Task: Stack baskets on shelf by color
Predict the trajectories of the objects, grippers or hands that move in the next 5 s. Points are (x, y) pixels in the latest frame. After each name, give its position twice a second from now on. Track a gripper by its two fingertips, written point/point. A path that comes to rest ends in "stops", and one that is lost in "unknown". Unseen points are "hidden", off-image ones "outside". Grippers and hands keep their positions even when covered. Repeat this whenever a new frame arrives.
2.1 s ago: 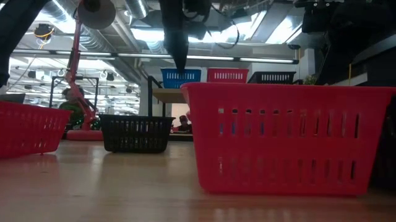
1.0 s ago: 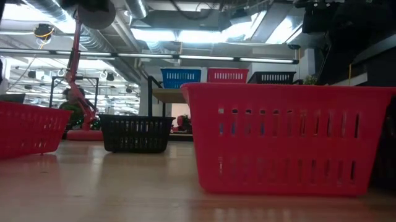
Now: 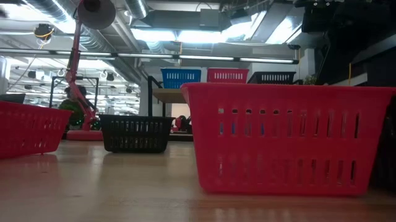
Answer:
blue plastic basket: hidden (62, 132) (65, 132) (65, 132) (65, 132) (65, 132) (65, 132) (65, 132) (65, 132) (88, 131) (83, 132)
red plastic basket: (22, 129) hidden hidden hidden hidden hidden hidden hidden hidden (42, 129) hidden
robot's left gripper: outside (75, 114)/(84, 111) (148, 73)/(155, 60) outside outside outside (9, 57)/outside outside (8, 95)/outside (20, 132)/outside (49, 114)/(30, 104)
robot's right gripper: (323, 79)/(321, 84) (323, 79)/(320, 84) (324, 79)/(320, 84) (321, 79)/(318, 84) (315, 76)/(313, 81) stops

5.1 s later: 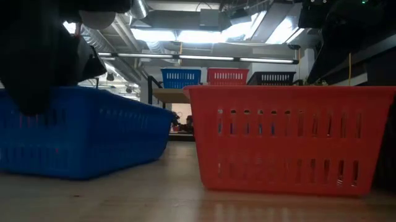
blue plastic basket: (80, 132) (140, 53) (161, 12) (162, 26) (176, 45) (182, 58) (183, 60) (183, 71) (183, 75) stops
red plastic basket: (290, 139) (313, 139) (322, 139) stops
robot's left gripper: (55, 108)/(39, 98) outside outside (177, 16)/(177, 16) (187, 33)/(187, 33) (193, 50)/(193, 50) (194, 54)/(194, 54) (195, 61)/(195, 61) (196, 54)/(196, 54) (188, 57)/(188, 57) (173, 69)/(173, 69)
robot's right gripper: (314, 76)/(312, 81) (314, 76)/(312, 81) (312, 76)/(311, 80) (311, 75)/(309, 79) (309, 74)/(307, 78) (309, 74)/(308, 79) (309, 73)/(308, 79) (308, 73)/(308, 78) (308, 73)/(308, 79) (305, 71)/(305, 77) (304, 70)/(305, 76)

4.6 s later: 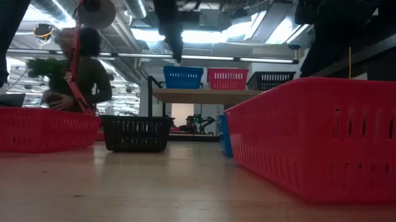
robot's left gripper: (181, 64)/(181, 64) (172, 71)/(172, 71) (166, 72)/(166, 72) (181, 67)/(181, 67) (190, 71)/(190, 71) (195, 69)/(195, 70) (197, 68)/(198, 68) (188, 59)/(189, 60) (143, 34)/(142, 34) (137, 11)/(135, 10) (128, 10)/(126, 9)
robot's right gripper: (304, 70)/(305, 76) (305, 70)/(305, 76) (305, 70)/(305, 77) (305, 70)/(305, 77) (305, 70)/(305, 77) (305, 70)/(305, 77) (305, 70)/(305, 77) (305, 70)/(305, 77) (254, 54)/(250, 64) (248, 91)/(238, 95) (247, 108)/(240, 107)

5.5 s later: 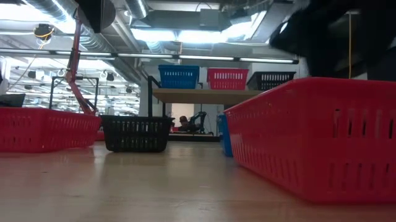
red plastic basket: (322, 139) (322, 139) (324, 137) (312, 97) (255, 7) (246, 2) (240, 25) (230, 57) (227, 58) (226, 62) (227, 71)
robot's left gripper: (102, 32)/(101, 32) (109, 31)/(109, 31) (110, 31)/(109, 30) (110, 31)/(110, 30) (110, 31)/(110, 30) (110, 30)/(110, 29) (110, 41)/(110, 42) (113, 47)/(113, 48) stops
robot's right gripper: (373, 50)/(323, 80) outside/(372, 109) outside/(383, 175) (359, 124)/(358, 124) outside outside (233, 34)/(233, 34) (233, 57)/(233, 57) (229, 58)/(229, 58) (227, 67)/(227, 67) (230, 68)/(230, 69)

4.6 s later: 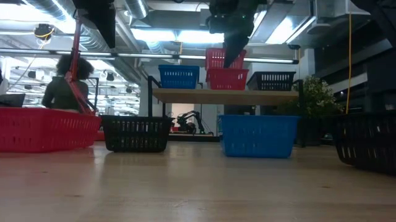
red plastic basket: (225, 62) (227, 73) (227, 77) stops
black plastic basket: (377, 142) (377, 142) (377, 142) (377, 142) (377, 137) (376, 112) (372, 136) (367, 127) (349, 89) (292, 6) (277, 32)
robot's right gripper: (227, 67)/(227, 67) (230, 67)/(230, 70) (238, 40)/(238, 47) outside/(295, 15) outside outside outside outside outside (290, 17)/(290, 16) (285, 43)/(285, 43)

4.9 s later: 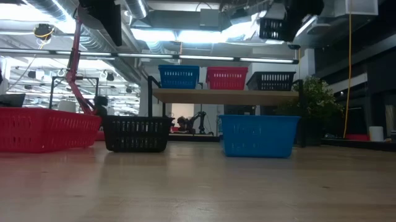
black plastic basket: (279, 23) (271, 56) (271, 63) (271, 70) (270, 80) stops
robot's left gripper: (122, 45)/(123, 45) (123, 44)/(123, 45) (123, 44)/(123, 45) (123, 44)/(123, 45) (123, 44)/(123, 45) (116, 47)/(116, 47) (81, 79)/(79, 80) (109, 78)/(108, 77) (197, 68)/(197, 62) (251, 91)/(253, 87) (248, 127)/(250, 128)
robot's right gripper: (287, 35)/(287, 35) (279, 59)/(279, 59) (283, 64)/(283, 64) (282, 64)/(281, 65) (281, 60)/(280, 62) (274, 33)/(271, 41) (271, 88)/(267, 94) (277, 92)/(270, 96) (319, 65)/(317, 65) (338, 44)/(337, 46) (341, 42)/(340, 44)

